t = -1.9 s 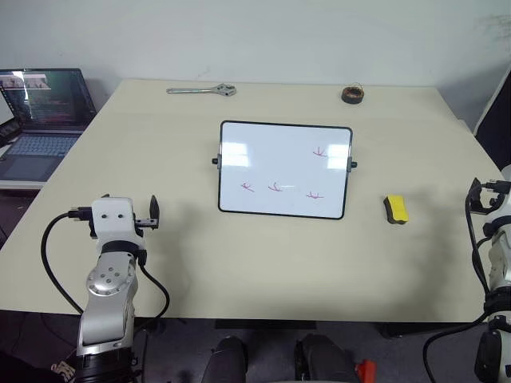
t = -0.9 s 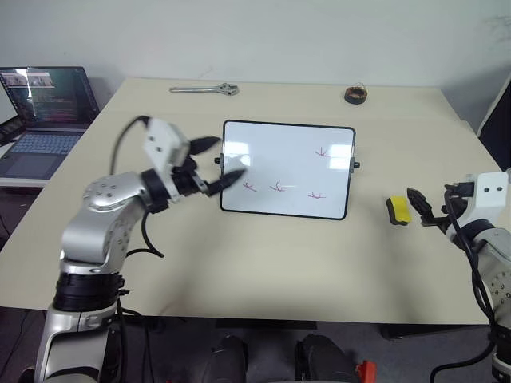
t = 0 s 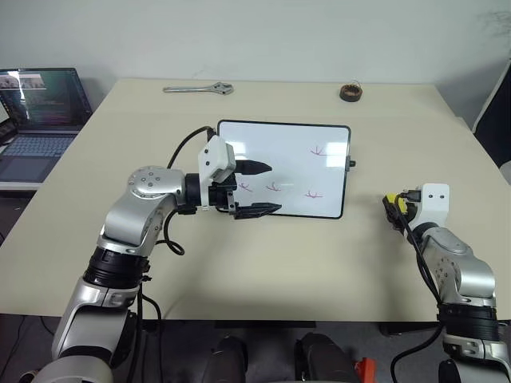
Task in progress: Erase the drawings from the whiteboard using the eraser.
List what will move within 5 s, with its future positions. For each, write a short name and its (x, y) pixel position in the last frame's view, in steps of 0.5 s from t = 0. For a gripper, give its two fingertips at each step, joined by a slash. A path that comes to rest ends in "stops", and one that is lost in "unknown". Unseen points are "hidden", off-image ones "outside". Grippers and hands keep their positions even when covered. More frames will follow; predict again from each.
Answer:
yellow and black eraser: (397, 210) (389, 188) (329, 148) (331, 149) (313, 157) (322, 158) (331, 179) (336, 208) (337, 228) (323, 211) (322, 202)
left gripper: (272, 168)/(282, 206) (234, 165)/(255, 192) (238, 163)/(259, 188) (243, 164)/(264, 190) (245, 164)/(266, 191) (243, 165)/(265, 191) (239, 176)/(260, 203) (233, 195)/(252, 223) (233, 207)/(250, 238) (241, 210)/(256, 242) (245, 211)/(260, 245)
right gripper: (383, 198)/(403, 196) (375, 179)/(397, 177) (317, 144)/(336, 139) (319, 146)/(338, 140) (302, 155)/(319, 147) (310, 157)/(328, 148) (318, 178)/(335, 170) (319, 208)/(336, 198) (319, 229)/(335, 218) (311, 212)/(324, 202) (313, 204)/(325, 194)

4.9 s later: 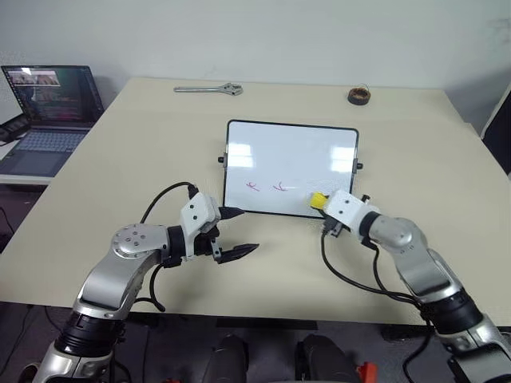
yellow and black eraser: (323, 204) (317, 195) (324, 199) (327, 207) (316, 205) (291, 187) (277, 179) (284, 187) (292, 181) (295, 195) (295, 194)
left gripper: (245, 211)/(259, 245) (246, 210)/(260, 243) (245, 210)/(261, 243) (213, 199)/(235, 224) (182, 188)/(211, 206) (188, 188)/(217, 206) (192, 192)/(220, 211) (189, 198)/(216, 217) (188, 202)/(215, 221) stops
right gripper: (314, 206)/(327, 195) (308, 197)/(321, 187) (315, 202)/(328, 191) (312, 208)/(327, 197) (297, 205)/(315, 196) (279, 189)/(293, 178) (269, 182)/(281, 171) (276, 190)/(286, 178) (284, 185)/(295, 173) (287, 200)/(294, 186) (287, 198)/(296, 185)

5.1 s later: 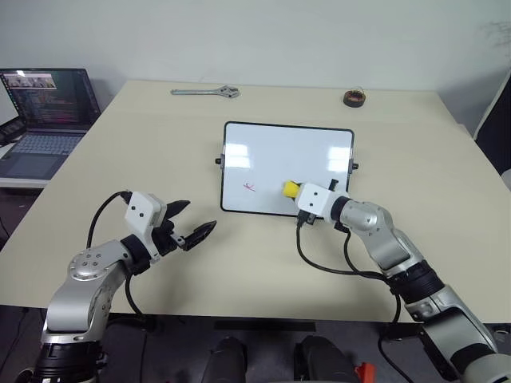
yellow and black eraser: (295, 192) (299, 200) (303, 208) (303, 212) (284, 201) (265, 191) (256, 190) (287, 170) (352, 180) (386, 202) (388, 205)
left gripper: (191, 202)/(217, 221) (183, 196)/(210, 215) (175, 190)/(203, 209) (173, 190)/(200, 209) (177, 195)/(204, 215) (182, 200)/(207, 221) (186, 203)/(210, 225) (202, 190)/(224, 216) (267, 187)/(280, 222) (319, 193)/(322, 233) (271, 199)/(283, 228)
right gripper: (287, 196)/(297, 184) (287, 204)/(300, 192) (286, 211)/(303, 199) (283, 214)/(300, 203) (269, 205)/(282, 193) (256, 196)/(263, 182) (251, 197)/(254, 182) (280, 175)/(287, 161) (341, 178)/(357, 171) (375, 195)/(395, 192) (369, 186)/(399, 183)

